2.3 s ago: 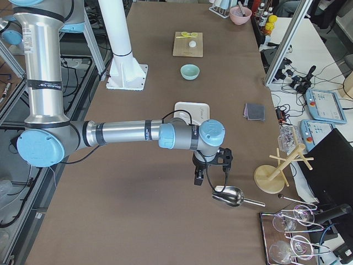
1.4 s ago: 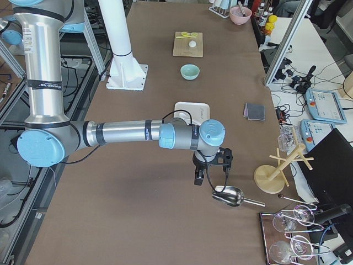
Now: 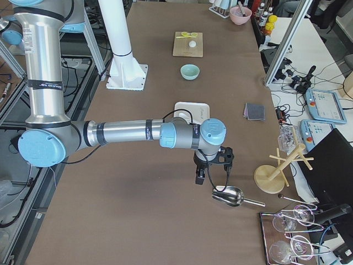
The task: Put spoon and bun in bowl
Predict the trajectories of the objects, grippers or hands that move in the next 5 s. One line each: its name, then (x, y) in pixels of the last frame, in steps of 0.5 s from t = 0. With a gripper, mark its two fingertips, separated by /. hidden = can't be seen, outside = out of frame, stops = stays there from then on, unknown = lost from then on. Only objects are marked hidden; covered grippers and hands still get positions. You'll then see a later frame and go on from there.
white spoon: (188, 118) (188, 118) (188, 118) (188, 118) (188, 118) (188, 118) (188, 118) (188, 118) (188, 118) (189, 115) (192, 106)
robot's left gripper: outside outside outside outside outside (210, 4)/(208, 9) (211, 8)/(209, 12) (212, 9)/(210, 13) stops
robot's right gripper: (200, 162)/(198, 180) (200, 161)/(199, 179) (200, 161)/(198, 179) (202, 153)/(201, 171) (209, 127)/(210, 142) (204, 111)/(205, 124) (199, 111)/(197, 123) (194, 114)/(192, 125) (193, 118)/(191, 126) (193, 120)/(191, 125) (195, 115)/(194, 117)

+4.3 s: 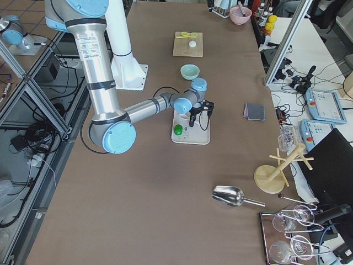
white spoon: (188, 118) (190, 110) (193, 102) (196, 93) (199, 85) (200, 80) (201, 76) (196, 73) stops
white bun: (192, 44) (192, 44) (192, 44) (192, 44) (192, 44) (192, 43) (192, 43) (198, 40) (203, 39) (203, 39) (203, 42)
robot's left gripper: (212, 9)/(210, 13) (212, 9)/(210, 13) (210, 19)/(207, 23) (203, 33)/(200, 37) (196, 41)/(193, 45) (192, 42)/(190, 45) (192, 42)/(191, 43) (199, 39)/(198, 39) (201, 39)/(201, 39) (201, 39)/(201, 39) (201, 42)/(201, 42)
robot's right gripper: (193, 119)/(191, 126) (193, 119)/(193, 121) (197, 108)/(197, 110) (201, 95)/(201, 97) (205, 85)/(205, 87) (207, 80)/(207, 82) (206, 77)/(206, 79) (200, 71)/(200, 73) (196, 70)/(196, 72) (197, 68)/(197, 70) (201, 63)/(201, 69)

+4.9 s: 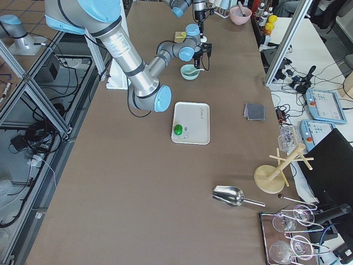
white bun: (204, 39) (200, 49) (197, 58) (193, 67) (188, 71) (186, 73) stops
robot's left gripper: (201, 40)/(201, 40) (196, 52)/(196, 52) (193, 64)/(193, 64) (193, 64)/(193, 65) (198, 55)/(198, 58) (211, 32)/(210, 38) (218, 2)/(217, 8) outside outside outside outside
robot's right gripper: (199, 65)/(199, 69) (207, 67)/(206, 78) (207, 86)/(209, 98) (210, 101)/(212, 114) (210, 131)/(214, 146) (207, 155)/(213, 173) (205, 159)/(209, 177) (203, 164)/(205, 183) stops

